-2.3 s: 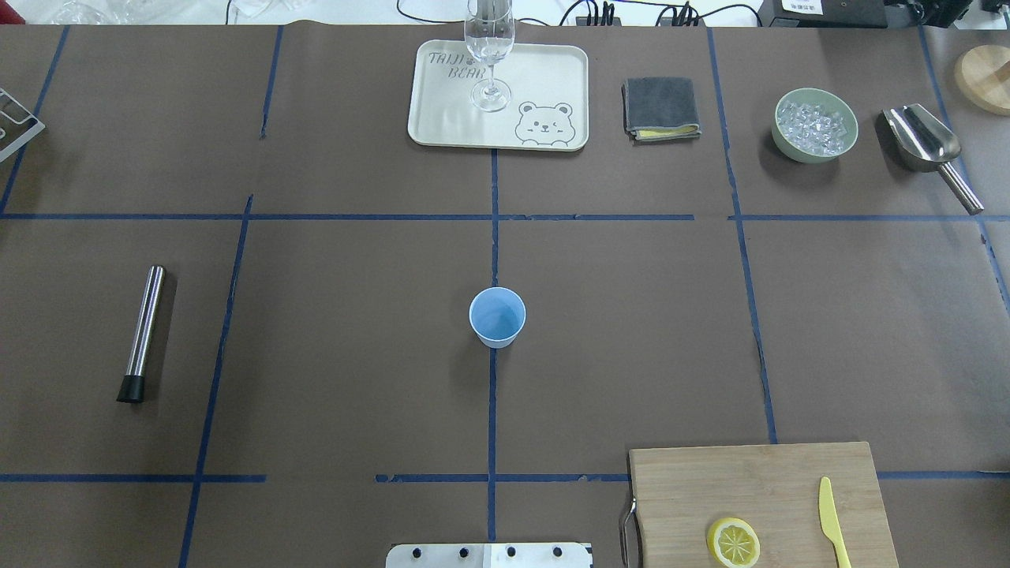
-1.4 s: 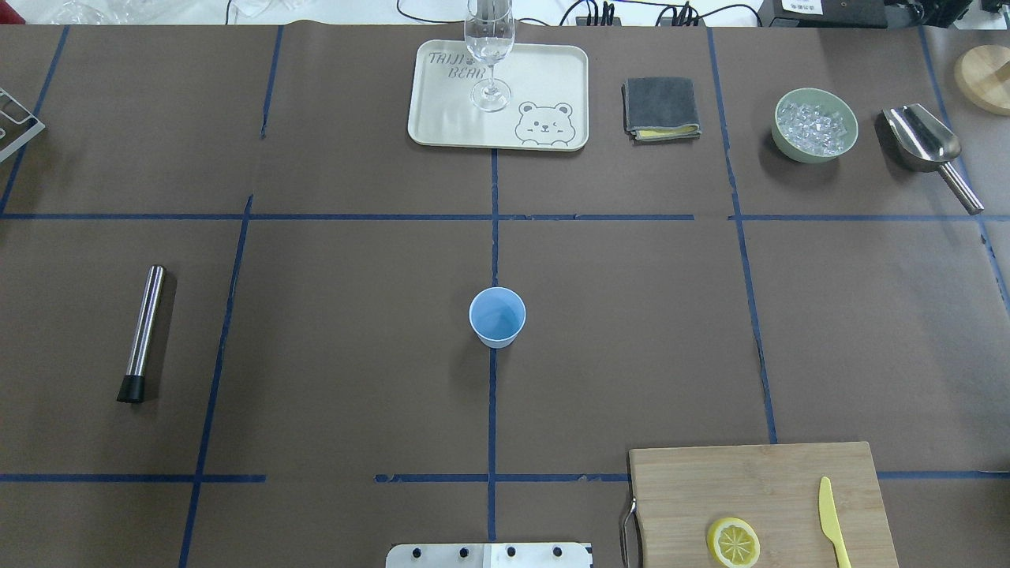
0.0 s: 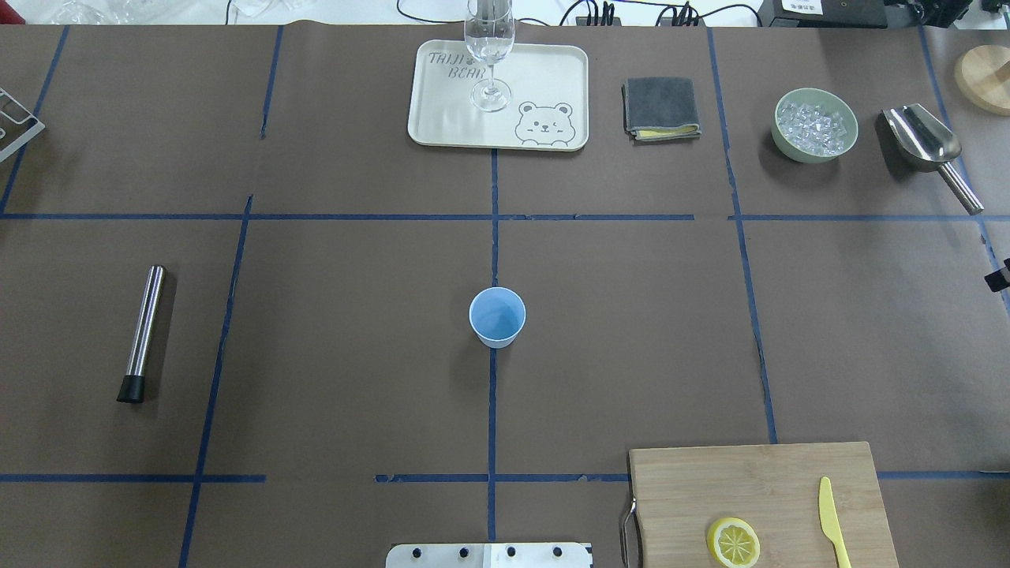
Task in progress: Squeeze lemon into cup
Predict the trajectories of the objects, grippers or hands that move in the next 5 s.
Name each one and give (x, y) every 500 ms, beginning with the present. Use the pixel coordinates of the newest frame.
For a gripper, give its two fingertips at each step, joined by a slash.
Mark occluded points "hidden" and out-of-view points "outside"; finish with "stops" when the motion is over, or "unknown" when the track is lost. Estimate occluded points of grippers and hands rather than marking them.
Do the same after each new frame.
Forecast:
robot's right gripper: (989, 286)/outside (875, 340)/(930, 338) (752, 437)/(812, 441) (722, 521)/(789, 526) (723, 542)/(791, 547) (706, 544)/(772, 549) (705, 541)/(771, 545) (707, 540)/(762, 544) (712, 539)/(755, 543) stops

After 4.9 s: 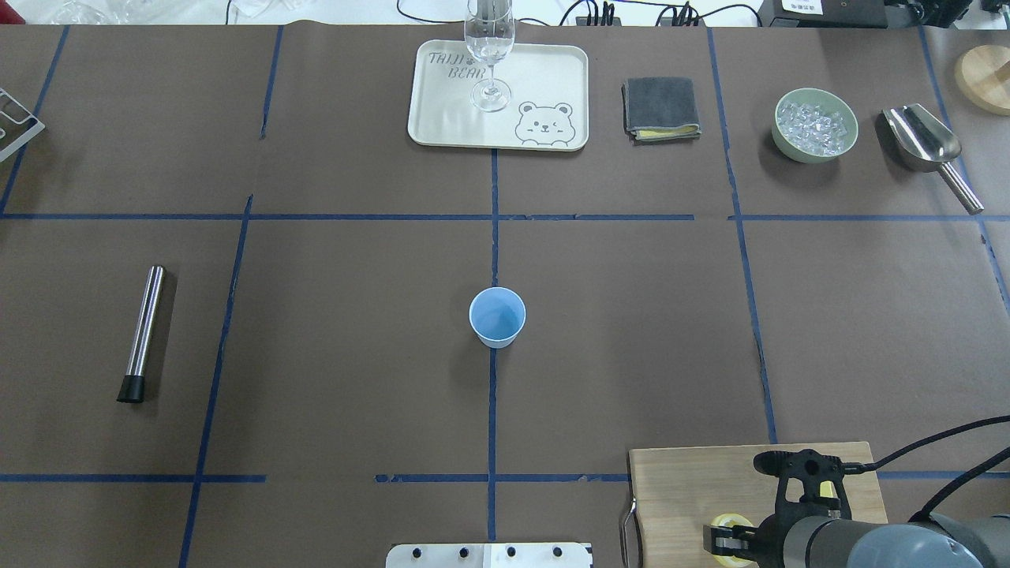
lemon slice: (732, 540) (733, 527) (709, 501) (627, 444) (548, 387) (507, 344) (494, 321) (496, 316) (497, 325) stops
robot's left gripper: outside outside outside outside outside outside outside outside outside outside outside/(18, 292)
robot's right gripper: (715, 535)/(757, 539) (719, 534)/(763, 538) (699, 500)/(743, 507) (622, 450)/(665, 461) (531, 377)/(573, 391) (480, 328)/(521, 344) (476, 304)/(515, 320) (474, 300)/(514, 317) (470, 299)/(519, 319) (518, 292)/(579, 316) (634, 279)/(699, 295)

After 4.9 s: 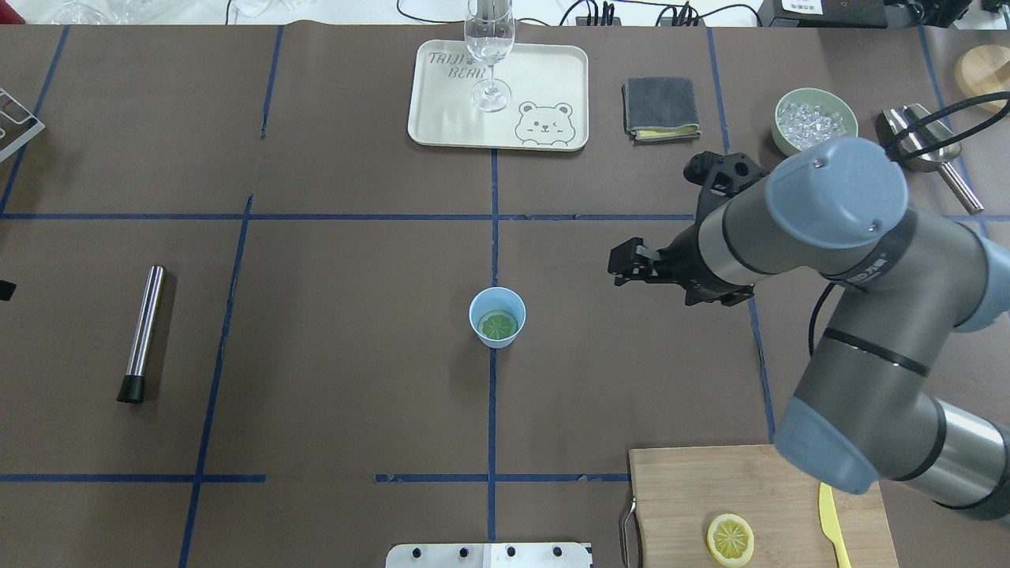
steel muddler with black tip: (142, 334) (142, 334) (142, 334) (142, 334) (145, 334) (155, 332) (175, 307) (220, 247) (277, 189) (349, 173) (431, 178)
robot's left gripper: outside/(5, 291) (25, 284)/(82, 283) (104, 308)/(155, 301) (127, 320)/(172, 316) (135, 324)/(173, 322) (150, 318)/(172, 318) (158, 296)/(176, 297) (215, 233)/(233, 235) (274, 164)/(294, 165) (331, 147)/(352, 149) (420, 160)/(443, 166)
robot's right gripper: (617, 282)/(681, 299) (725, 264)/(791, 273) (789, 258)/(855, 261) (799, 265)/(864, 267) (797, 267)/(862, 269) (796, 266)/(861, 269) (798, 268)/(862, 271) (796, 266)/(861, 269) (798, 264)/(862, 267) (803, 261)/(867, 264) (824, 250)/(889, 254)

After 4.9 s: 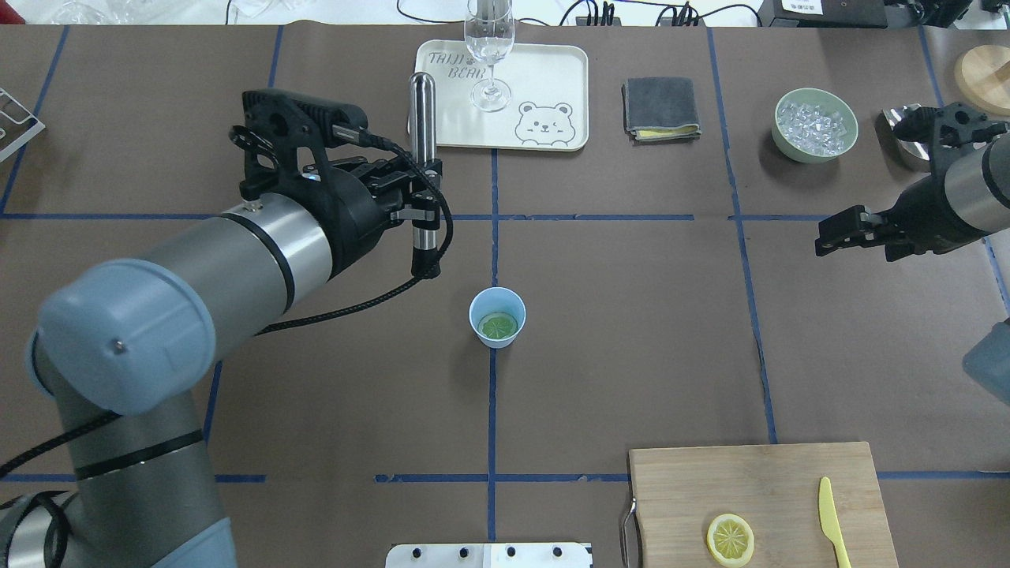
steel muddler with black tip: (425, 178) (464, 183) (488, 214) (499, 247) (504, 270) (506, 270) (509, 270) (522, 229) (477, 190) (335, 207) (207, 266)
robot's left gripper: (413, 161)/(436, 167) (456, 168)/(479, 173) (476, 201)/(498, 206) (489, 233)/(509, 238) (493, 258)/(513, 263) (494, 266)/(513, 271) (499, 261)/(519, 267) (513, 214)/(535, 223) (474, 171)/(495, 180) (335, 187)/(353, 193) (189, 252)/(207, 255)
robot's right gripper: (820, 250)/(885, 254) (859, 249)/(924, 253) (871, 247)/(936, 251) (873, 248)/(937, 252) (872, 248)/(937, 252) (872, 248)/(937, 251) (872, 247)/(937, 251) (875, 244)/(939, 249) (880, 241)/(945, 246) (886, 242)/(950, 246) (900, 239)/(964, 243)

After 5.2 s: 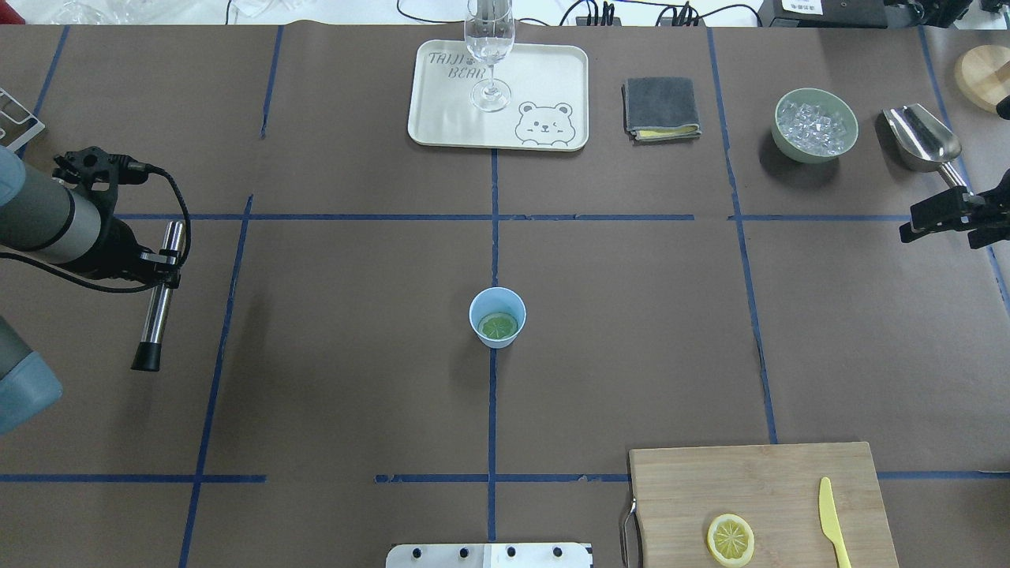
steel muddler with black tip: (159, 297) (150, 307) (140, 318) (140, 321) (144, 323) stops
robot's left gripper: (158, 277)/(177, 279) (127, 304)/(147, 304) (128, 305)/(148, 305) (138, 303)/(157, 304) (140, 306)/(159, 308) (139, 308)/(161, 310) (130, 305)/(169, 308) (75, 248)/(140, 259) outside outside outside
robot's right gripper: (904, 237)/(968, 242) (904, 236)/(968, 242) (903, 235)/(967, 240) (902, 234)/(966, 240) (902, 234)/(966, 239) (902, 234)/(966, 239) (902, 234)/(965, 239) (926, 230)/(990, 236) (999, 226)/outside outside outside

